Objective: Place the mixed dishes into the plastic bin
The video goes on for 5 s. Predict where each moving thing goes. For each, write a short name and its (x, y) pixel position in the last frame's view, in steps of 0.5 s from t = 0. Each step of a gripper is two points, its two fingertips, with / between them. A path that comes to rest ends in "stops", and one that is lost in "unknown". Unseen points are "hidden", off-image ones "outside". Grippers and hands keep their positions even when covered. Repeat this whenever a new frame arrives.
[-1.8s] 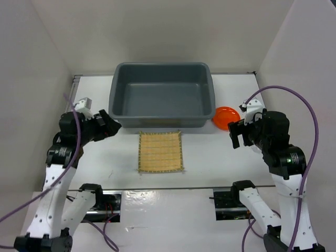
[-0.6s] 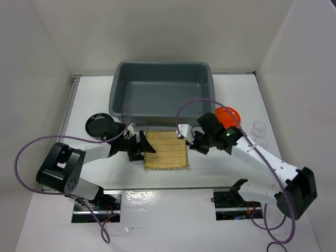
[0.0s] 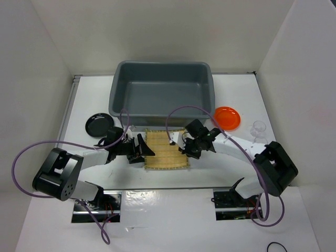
square woven bamboo tray: (167, 150) (167, 150) (169, 146) (171, 142) (178, 93) (179, 81) (184, 90) (184, 96) stops
robot's left gripper: (145, 160)/(154, 155) (147, 161)/(155, 155) (152, 164)/(153, 163) (151, 157)/(151, 156) (158, 108)/(158, 107) (164, 88)/(164, 87) (172, 99)/(172, 99) (161, 111)/(171, 102) (132, 72)/(149, 67) (98, 103)/(119, 97) (87, 134)/(107, 126)
robot's right gripper: (188, 156)/(188, 156) (186, 156)/(186, 156) (185, 155)/(185, 155) (192, 135)/(192, 135) (220, 131)/(226, 128) (222, 132)/(230, 128) (222, 133)/(231, 129) (218, 134)/(234, 127) (222, 140)/(234, 129) (226, 142)/(238, 130) (226, 139)/(236, 127)

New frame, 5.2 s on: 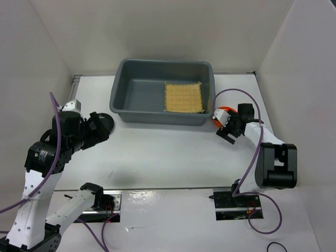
orange plate: (226, 118) (226, 118) (226, 118) (226, 118) (224, 117) (223, 117) (223, 117) (225, 117) (232, 119) stops
robot's left gripper: (88, 139)/(108, 131) (87, 145)/(107, 137) (87, 150)/(106, 141) (88, 151)/(107, 143) (88, 152)/(108, 144) (89, 153)/(108, 144) (89, 153)/(108, 145) (89, 154)/(108, 145) (92, 155)/(111, 147) stops
robot's right gripper: (227, 138)/(234, 124) (222, 134)/(226, 120) (219, 135)/(221, 123) (228, 137)/(233, 124) (232, 137)/(236, 126) (231, 133)/(235, 121) (226, 133)/(229, 122) (226, 127)/(226, 124) (228, 131)/(228, 131) (230, 133)/(234, 124) (230, 130)/(233, 125)

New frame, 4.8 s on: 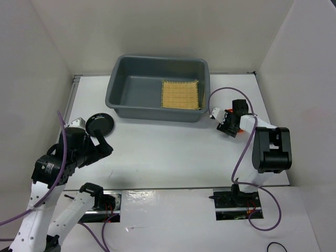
orange plate: (233, 121) (236, 117) (236, 97) (192, 75) (179, 87) (180, 94) stops
black plate: (100, 125) (100, 125) (100, 125) (100, 125) (100, 125) (100, 125) (100, 125) (100, 125) (101, 120) (77, 96) (136, 46)
robot's left gripper: (93, 157)/(112, 148) (93, 157)/(111, 149) (93, 159)/(111, 150) (90, 153)/(109, 144) (82, 144)/(103, 136) (86, 143)/(105, 132) (92, 141)/(103, 126) (96, 145)/(100, 129) (99, 130)/(100, 127) (78, 111)/(78, 111) (122, 51)/(122, 51)
robot's right gripper: (229, 133)/(234, 123) (231, 124)/(231, 124) (232, 105)/(232, 105) (188, 83)/(188, 83) (174, 99)/(174, 99) (172, 103)/(177, 93) (195, 114)/(209, 100) (213, 135)/(229, 123) (213, 137)/(229, 126) stops

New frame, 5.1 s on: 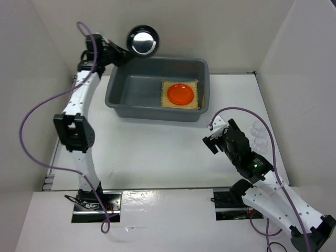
black plate: (143, 41) (180, 75) (180, 90) (180, 93) stops
robot's left gripper: (135, 55)/(135, 55) (170, 84)/(170, 84) (170, 99)/(170, 98) (156, 94)/(165, 84) (118, 66)/(137, 58) (98, 124)/(115, 115) (98, 124)/(115, 116) (93, 125)/(110, 115) (87, 128)/(104, 118) (90, 131)/(109, 123) (91, 131)/(110, 124)
robot's right gripper: (211, 138)/(227, 127) (212, 138)/(228, 127) (212, 138)/(229, 127) (214, 137)/(231, 127) (242, 109)/(261, 104) (243, 126)/(260, 121) (245, 130)/(258, 126) (247, 108)/(248, 107) (161, 51)/(162, 50) (151, 95)/(151, 94) (147, 107)/(147, 106)

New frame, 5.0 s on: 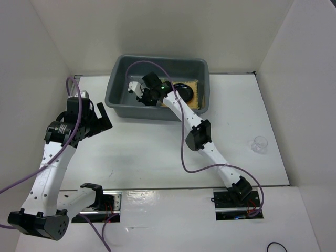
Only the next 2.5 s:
robot's left gripper: (91, 131)/(110, 124) (90, 133)/(109, 125) (89, 130)/(108, 122) (93, 139)/(110, 129) stops
robot's right gripper: (147, 106)/(147, 105) (147, 112)/(151, 100) (160, 59)/(175, 44) (247, 117)/(264, 114) (248, 144)/(263, 140) (249, 148)/(259, 146)

